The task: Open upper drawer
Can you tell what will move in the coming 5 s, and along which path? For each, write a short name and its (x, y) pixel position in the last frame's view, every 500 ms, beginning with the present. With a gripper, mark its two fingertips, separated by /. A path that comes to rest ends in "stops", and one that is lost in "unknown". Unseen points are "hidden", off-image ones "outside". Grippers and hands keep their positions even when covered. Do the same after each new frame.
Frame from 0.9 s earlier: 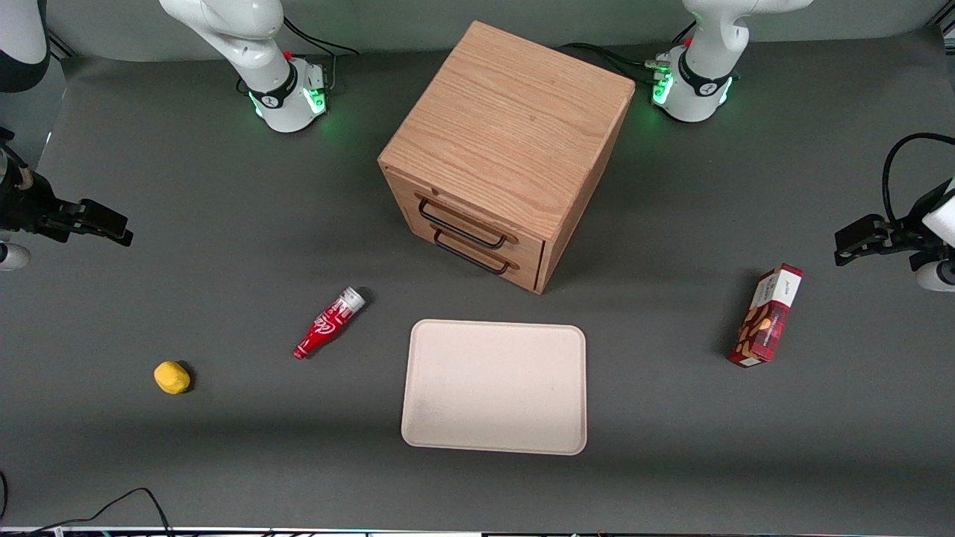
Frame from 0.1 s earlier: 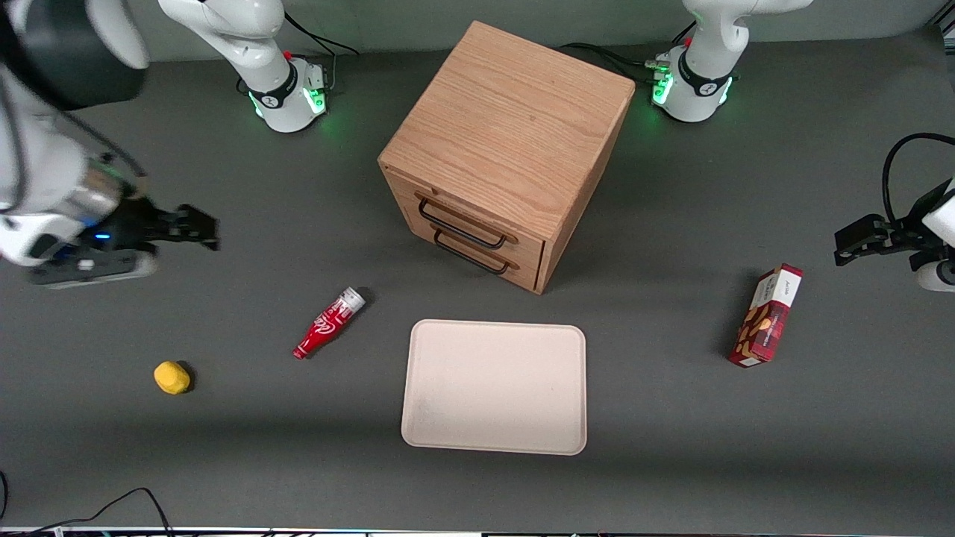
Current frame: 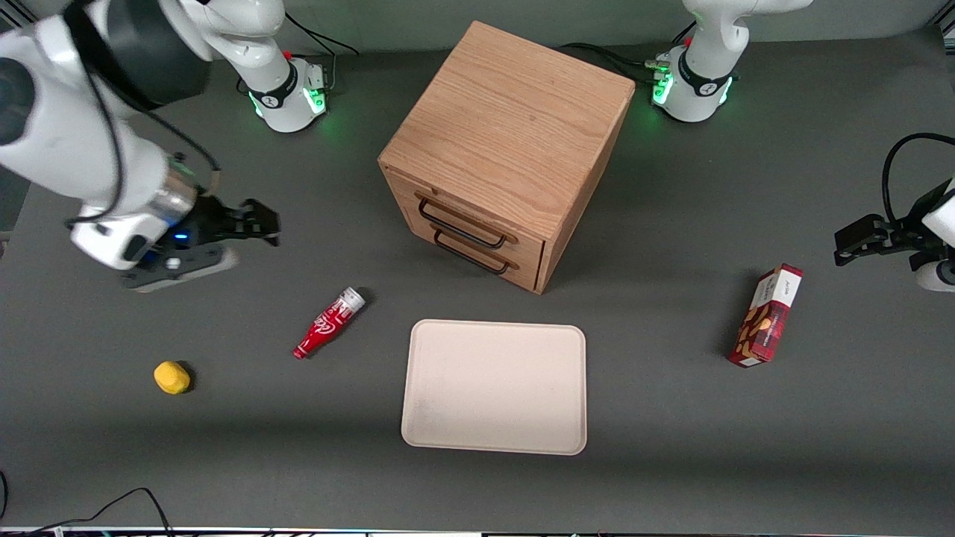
wooden upper drawer with black handle: (491, 169) (491, 169) (491, 169) (491, 169) (489, 172) (469, 206) (450, 241) (431, 273) stops
gripper: (211, 258)/(266, 243) (353, 251)/(398, 219) (420, 248)/(452, 207) (428, 260)/(457, 220) (432, 271)/(458, 232) (399, 320)/(427, 280) (355, 371)/(391, 335) (343, 382)/(380, 346) (335, 388)/(373, 353) (339, 383)/(376, 348) (331, 369)/(367, 334)

